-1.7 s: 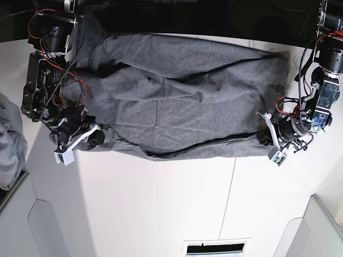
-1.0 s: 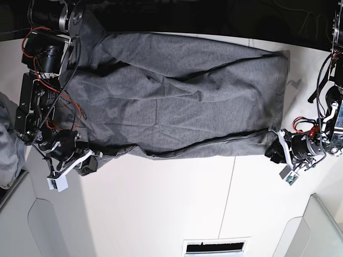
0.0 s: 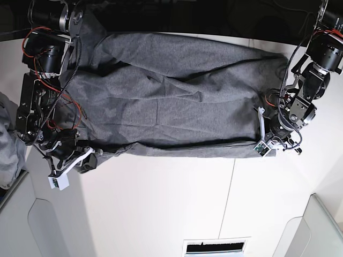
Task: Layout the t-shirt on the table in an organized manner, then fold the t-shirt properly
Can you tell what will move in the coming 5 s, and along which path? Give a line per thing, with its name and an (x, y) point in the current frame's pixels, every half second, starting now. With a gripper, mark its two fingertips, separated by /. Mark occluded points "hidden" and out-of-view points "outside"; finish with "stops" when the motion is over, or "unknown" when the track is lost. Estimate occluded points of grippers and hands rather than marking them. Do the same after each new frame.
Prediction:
grey t-shirt: (171, 97) (174, 105) (173, 108) (171, 108) (169, 108) stops
robot's left gripper: (256, 146)/(252, 143) (258, 181)/(257, 181) (266, 191)/(255, 184) (275, 149)/(265, 141) (251, 121)/(241, 112) (249, 120)/(239, 110) (266, 118)/(256, 108) (267, 117)/(257, 107) (245, 129)/(235, 118) (238, 129)/(228, 118) (235, 128)/(225, 117)
robot's right gripper: (94, 172)/(94, 171) (89, 176)/(89, 176) (82, 192)/(63, 189) (72, 147)/(55, 142) (50, 118)/(36, 112) (69, 111)/(62, 110) (35, 119)/(34, 119) (35, 119)/(25, 114) (48, 86)/(39, 82) (75, 72)/(65, 69) (104, 69)/(94, 67)

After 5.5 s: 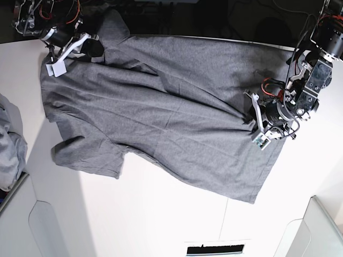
grey t-shirt: (168, 108) (175, 114) (181, 116) (183, 116) (185, 116) stops
robot's left gripper: (250, 126)/(241, 117) (261, 138)/(251, 130) (257, 146)/(247, 137) (213, 124)/(204, 110) (169, 76)/(161, 62) (148, 44)/(143, 31) (150, 43)/(144, 29) (154, 46)/(149, 31) (136, 48)/(130, 34) (151, 43)/(146, 29) (157, 43)/(151, 29)
robot's right gripper: (99, 57)/(99, 57) (86, 54)/(85, 54) (82, 67)/(71, 66) (61, 90)/(50, 87) (75, 100)/(69, 98) (72, 126)/(72, 126) (69, 156)/(61, 154) (69, 119)/(61, 117) (84, 103)/(76, 100) (67, 131)/(67, 131) (68, 153)/(55, 150)

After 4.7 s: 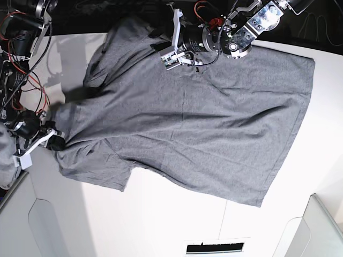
grey t-shirt: (185, 114) (185, 114) (183, 114) (182, 112) (182, 112) (182, 114) (181, 114) (182, 113) (182, 110) (181, 110) (178, 109)
robot's left gripper: (156, 43)/(150, 30) (157, 41)/(152, 27) (156, 46)/(153, 30) (162, 93)/(156, 78) (164, 117)/(157, 105) (171, 124)/(164, 112) (172, 122)/(165, 111) (176, 118)/(169, 106) (161, 84)/(156, 69) (173, 85)/(167, 70) (236, 132)/(225, 124)
robot's right gripper: (62, 148)/(61, 148) (69, 146)/(58, 142) (72, 92)/(61, 90) (102, 80)/(90, 79) (116, 73)/(115, 74) (97, 54)/(96, 55) (91, 42)/(90, 42) (76, 58)/(65, 58) (58, 96)/(52, 95) (60, 101)/(60, 101) (71, 98)/(70, 98)

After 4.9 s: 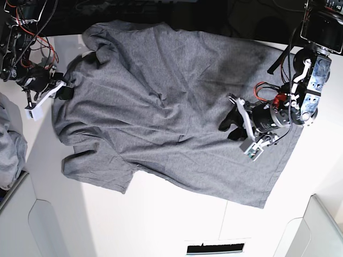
grey t-shirt: (180, 109) (173, 108) (172, 108) (171, 108) (169, 107) (169, 107) (170, 108) (170, 108) (170, 108) (164, 110) (150, 117)
robot's left gripper: (222, 137)/(212, 127) (251, 125)/(241, 120) (232, 125)/(223, 119) (249, 131)/(241, 124) (238, 112)/(230, 105) (229, 114)/(220, 108) (230, 142)/(221, 135) (243, 148)/(243, 147) (249, 110)/(249, 109) (239, 100)/(238, 100) (207, 99)/(206, 98)
robot's right gripper: (71, 98)/(71, 98) (44, 94)/(44, 94) (52, 117)/(52, 117) (68, 98)/(68, 98) (65, 78)/(65, 78) (63, 109)/(63, 109) (61, 135)/(61, 135) (66, 119)/(66, 119) (77, 88)/(77, 88) (86, 76)/(86, 76) (56, 103)/(56, 103)

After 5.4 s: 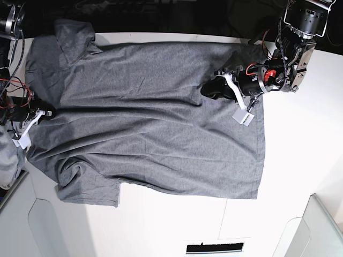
grey t-shirt: (147, 117) (148, 117) (148, 117) (148, 117) (148, 117) (148, 117) (148, 117) (148, 116) (148, 113) (147, 113) (145, 129)
robot's left gripper: (203, 93)/(200, 91) (238, 110)/(229, 102) (274, 92)/(264, 87) (271, 81)/(260, 75) (270, 78)/(258, 72) (273, 62)/(260, 56) (261, 58)/(249, 51) (257, 56)/(256, 55) (265, 66)/(265, 66) (270, 82)/(269, 81) (277, 105)/(276, 105)
robot's right gripper: (53, 120)/(53, 120) (40, 123)/(32, 121) (28, 53)/(21, 52) (32, 59)/(21, 57) (56, 59)/(45, 57) (58, 59)/(48, 57) (59, 59)/(49, 57) (60, 51)/(59, 51) (61, 30)/(61, 30) (51, 47)/(50, 47) (41, 88)/(41, 88)

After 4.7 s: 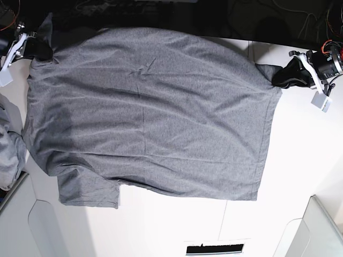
grey t-shirt: (147, 114) (144, 139) (144, 140) (143, 141) (142, 139) (134, 135) (126, 131) stops
robot's left gripper: (272, 83)/(271, 82) (283, 120)/(282, 119) (275, 122)/(268, 119) (267, 133)/(260, 129) (255, 129)/(247, 124) (253, 126)/(245, 122) (254, 124)/(246, 119) (254, 122)/(246, 117) (260, 108)/(253, 105) (245, 105)/(238, 101) (245, 105)/(238, 101)
robot's right gripper: (49, 59)/(48, 59) (39, 107)/(39, 107) (64, 120)/(54, 121) (19, 102)/(10, 99) (37, 87)/(30, 82) (53, 99)/(52, 99) (27, 87)/(27, 87) (26, 88)/(21, 83) (18, 54)/(12, 49) (44, 60)/(37, 54) (45, 58)/(45, 58)

